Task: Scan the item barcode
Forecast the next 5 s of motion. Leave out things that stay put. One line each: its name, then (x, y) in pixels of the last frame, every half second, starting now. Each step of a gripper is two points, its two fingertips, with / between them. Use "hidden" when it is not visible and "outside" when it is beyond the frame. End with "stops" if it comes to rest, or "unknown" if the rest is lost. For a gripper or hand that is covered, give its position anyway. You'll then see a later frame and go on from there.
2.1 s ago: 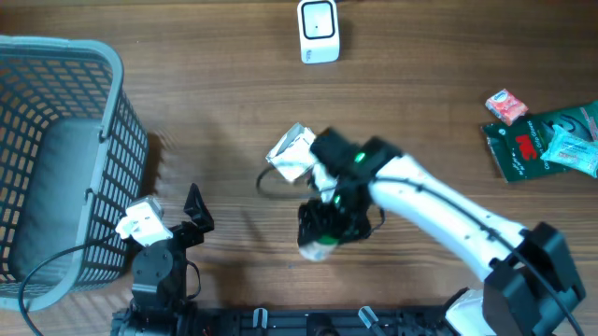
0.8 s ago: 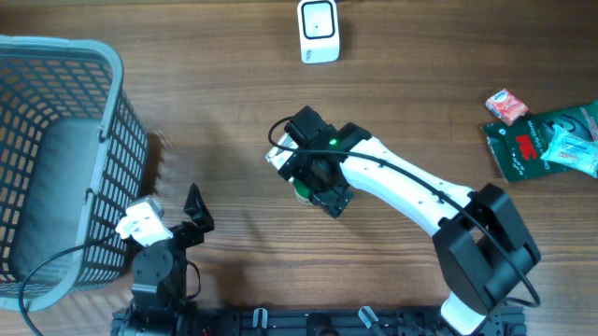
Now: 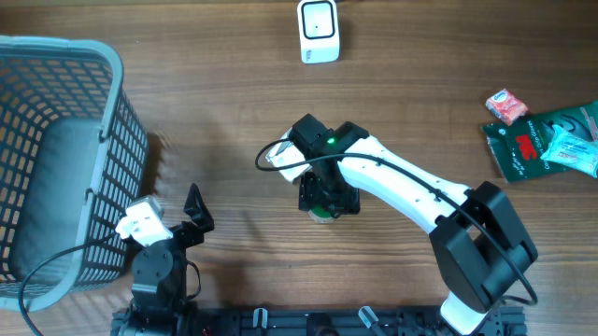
small jar with green lid: (322, 207) (323, 208) (320, 223) (341, 217) (337, 91) (377, 73) (417, 54) (527, 81) (551, 104) (541, 109) (539, 110)
robot's right gripper: (308, 208)/(339, 211) (303, 200)/(347, 206) (303, 223)/(332, 227) (321, 221)/(350, 224) (312, 78)/(343, 74) (296, 8)/(325, 3) (370, 29)/(398, 29) (545, 77)/(570, 93) (543, 78)/(579, 104) (451, 26)/(487, 57) (277, 151)/(314, 174)

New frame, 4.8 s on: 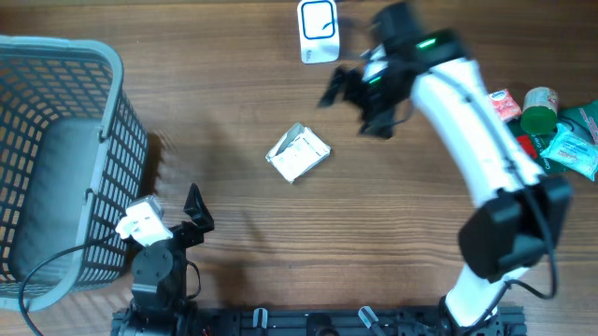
white packet: (298, 152) (298, 153) (297, 154) (289, 152) (285, 147) (286, 148) (285, 148) (282, 146) (279, 143) (274, 139) (272, 138)
robot's right gripper: (317, 107)/(356, 132) (275, 161)/(308, 187) (268, 161)/(302, 185) (265, 144)/(295, 173) (263, 130)/(290, 161) (274, 143)/(294, 163) (269, 144)/(305, 165) (267, 134)/(304, 159) (263, 139)/(298, 163) (253, 129)/(286, 153) (261, 140)/(284, 158)

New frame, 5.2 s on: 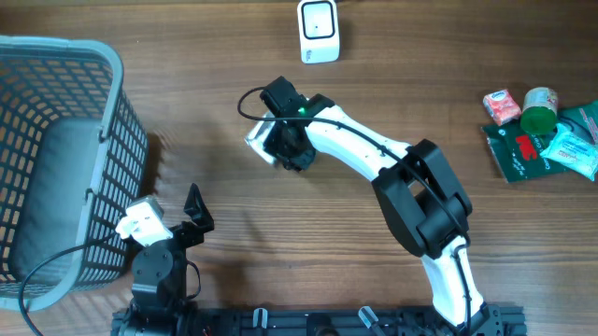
white packet: (273, 139) (308, 161) (308, 162) (306, 162) (308, 163) (330, 133) (318, 100) (293, 94) (286, 101) (295, 63) (312, 33)
robot's right gripper: (275, 155)/(288, 163) (307, 172)/(344, 181) (290, 157)/(332, 167) (285, 164)/(325, 172) (291, 169)/(325, 176) (326, 164)/(348, 159) (318, 113)/(331, 105) (295, 106)/(301, 97) (311, 108)/(322, 97) (272, 90)/(290, 88) (283, 46)/(288, 50)

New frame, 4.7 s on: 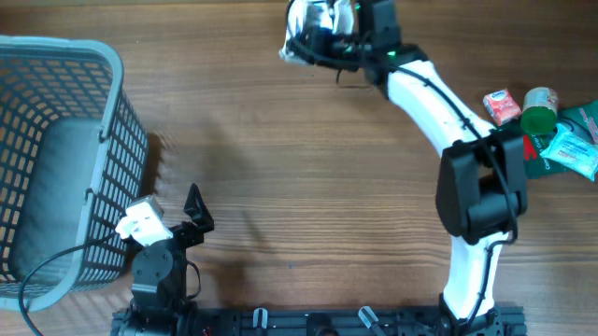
white packet: (301, 35) (319, 31) (383, 42) (506, 96) (553, 184) stops
robot's right gripper: (288, 44)/(300, 47) (290, 48)/(294, 55) (388, 28)/(388, 33) (513, 59)/(520, 69) (541, 181)/(543, 195) (572, 135)/(581, 183) (530, 127)/(573, 156) (504, 194)/(562, 210) (458, 194)/(527, 170) (422, 174)/(469, 165) (423, 174)/(469, 169)

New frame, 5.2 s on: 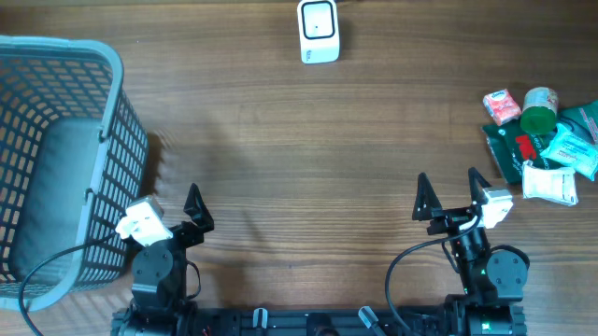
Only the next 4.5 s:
robot's left gripper: (149, 202)/(193, 186) (147, 183)/(192, 171) (164, 176)/(214, 179) stops
robot's right gripper: (423, 174)/(469, 169) (423, 174)/(469, 169) (423, 174)/(469, 169) (426, 175)/(478, 169) (422, 178)/(472, 172) (426, 175)/(478, 169) stops

